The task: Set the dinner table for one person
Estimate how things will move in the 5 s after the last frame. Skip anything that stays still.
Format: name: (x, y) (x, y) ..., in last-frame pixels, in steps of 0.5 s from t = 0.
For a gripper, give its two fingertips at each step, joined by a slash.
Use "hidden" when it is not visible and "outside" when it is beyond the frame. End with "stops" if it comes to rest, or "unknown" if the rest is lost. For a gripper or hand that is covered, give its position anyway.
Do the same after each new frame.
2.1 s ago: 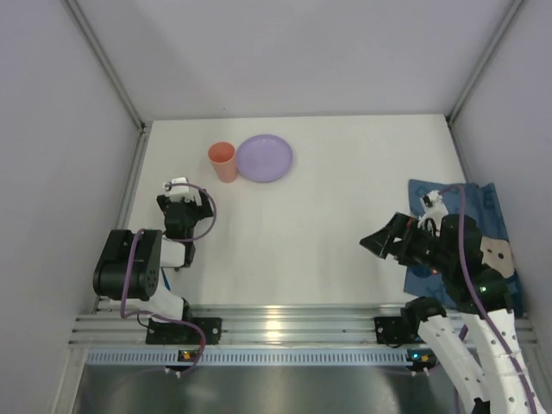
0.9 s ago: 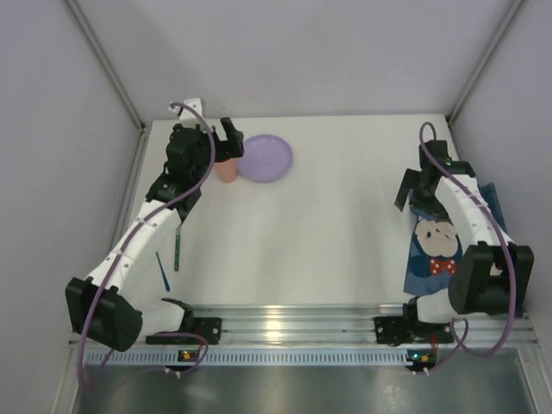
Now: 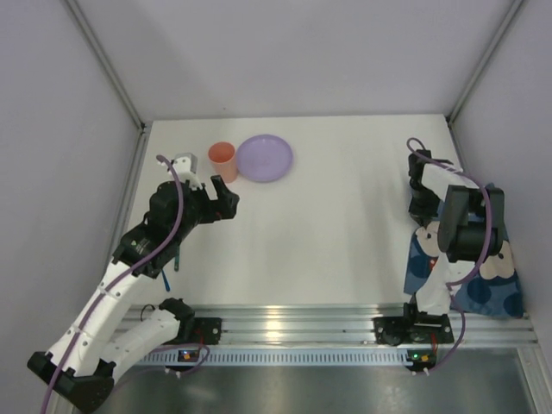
blue cartoon placemat: (464, 247) (439, 241) (394, 236) (365, 237) (361, 237) (361, 237) (360, 237) (353, 237) (345, 237) (345, 237) (335, 238)
robot's left gripper: (207, 200)/(237, 197) (204, 207)/(235, 203) (200, 211)/(230, 204) (203, 209)/(233, 201) (237, 234)/(266, 231) (259, 238)/(282, 236) (271, 232)/(283, 231) (255, 232)/(255, 232) (241, 224)/(255, 223) (244, 233)/(255, 233) (246, 233)/(246, 233)
robot's right gripper: (425, 227)/(427, 227) (389, 210)/(389, 210) (316, 214)/(316, 214) (274, 201)/(293, 211) (328, 196)/(346, 207) (347, 218)/(367, 228) (351, 221)/(371, 232) (351, 226)/(372, 237) (351, 228)/(371, 239) (352, 230)/(372, 241) (352, 233)/(373, 244)

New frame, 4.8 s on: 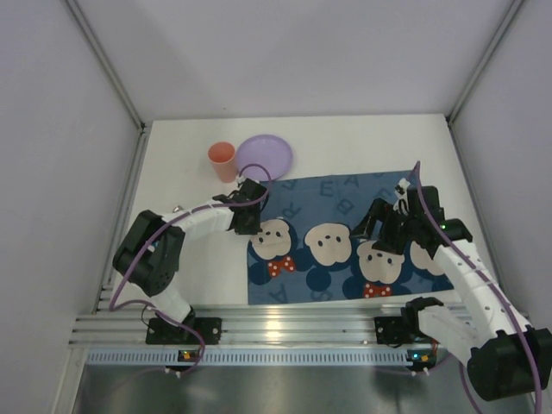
blue cartoon placemat: (345, 237) (319, 239) (311, 237) stops
orange cup: (223, 161) (223, 161) (223, 160) (223, 160) (223, 160) (223, 160) (223, 140) (283, 152) (324, 195) (338, 208) (367, 194)
robot's left gripper: (253, 233)/(253, 233) (226, 235)/(226, 235) (221, 225)/(222, 225) (204, 219)/(229, 216) (188, 165)/(218, 158) (196, 162)/(215, 156) (208, 137)/(209, 137) (268, 141)/(268, 141) (310, 185)/(311, 185) (316, 186)/(332, 193) (245, 179)/(275, 185)
robot's right gripper: (352, 234)/(372, 245) (352, 232)/(372, 243) (351, 234)/(371, 245) (352, 235)/(372, 245) (350, 238)/(370, 249) (353, 231)/(373, 242) (355, 224)/(375, 235) (343, 168)/(365, 175) (329, 187)/(352, 194) (347, 210)/(348, 211) (382, 201)/(383, 201)

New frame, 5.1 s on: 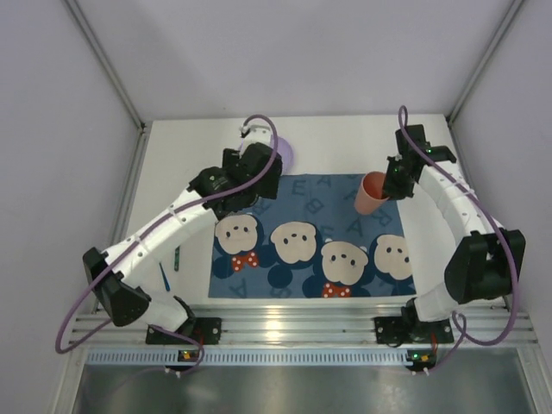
orange cup: (372, 192) (372, 177) stops
purple plate: (264, 158) (264, 158) (264, 158) (265, 158) (271, 156) (273, 148) (295, 197) (306, 235) (308, 234) (304, 230) (304, 230)
robot's left gripper: (237, 179)/(267, 183) (216, 174)/(243, 170) (225, 164)/(248, 159) (228, 166)/(246, 162) (245, 160)/(246, 160) (245, 149)/(245, 149) (266, 200)/(267, 200) (276, 232)/(276, 232) (279, 230)/(279, 230) (248, 229)/(271, 227) (168, 237)/(186, 228)
robot's right gripper: (384, 198)/(386, 198) (384, 180)/(385, 180) (373, 181)/(395, 186) (386, 154)/(414, 162) (399, 200)/(428, 207) (407, 200)/(439, 208) (401, 221)/(432, 230) (392, 242)/(421, 250) (393, 246)/(422, 255) (388, 243)/(417, 251) (386, 244)/(414, 252)

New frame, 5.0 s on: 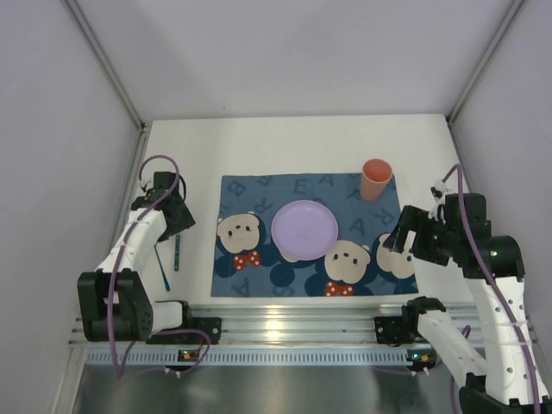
green-handled spoon: (178, 238) (179, 237) (186, 231) (216, 209) (294, 202) (339, 226) (356, 235) stops
robot's left gripper: (168, 237)/(186, 228) (172, 244)/(186, 238) (181, 237)/(183, 236) (217, 199)/(220, 198) (309, 193)/(311, 193) (347, 224)/(349, 224) (355, 233)/(359, 232) (338, 215)/(362, 213) (169, 237)/(188, 222) (148, 259)/(162, 246) (150, 261)/(163, 249)
robot's right gripper: (385, 244)/(414, 252) (384, 244)/(413, 252) (384, 244)/(413, 251) (385, 240)/(415, 247) (392, 244)/(423, 251) (393, 246)/(424, 252) (394, 246)/(425, 252) (393, 245)/(425, 252) (388, 249)/(418, 256) (382, 248)/(412, 255) (380, 248)/(410, 253)

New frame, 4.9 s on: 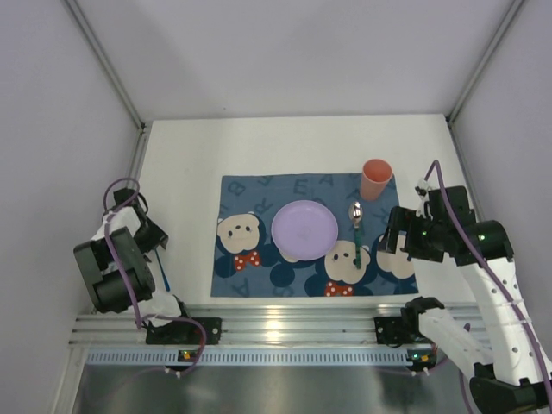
blue fork: (159, 259) (164, 253) (185, 214) (242, 206) (246, 224) (243, 233) stops
robot's left gripper: (150, 261)/(164, 249) (158, 249)/(160, 247) (170, 223)/(170, 223) (243, 195)/(243, 195) (246, 217)/(246, 217) (241, 223)/(246, 223) (216, 201)/(237, 199) (174, 231)/(204, 227) (175, 210)/(202, 205) (179, 203)/(206, 200) (180, 203)/(207, 200)
robot's right gripper: (380, 248)/(410, 253) (381, 247)/(412, 252) (381, 244)/(412, 251) (382, 250)/(412, 259) (384, 255)/(414, 264) (384, 257)/(414, 266) (385, 257)/(415, 266) (392, 248)/(424, 257) (395, 232)/(426, 238) (388, 217)/(420, 224) (387, 233)/(416, 234)

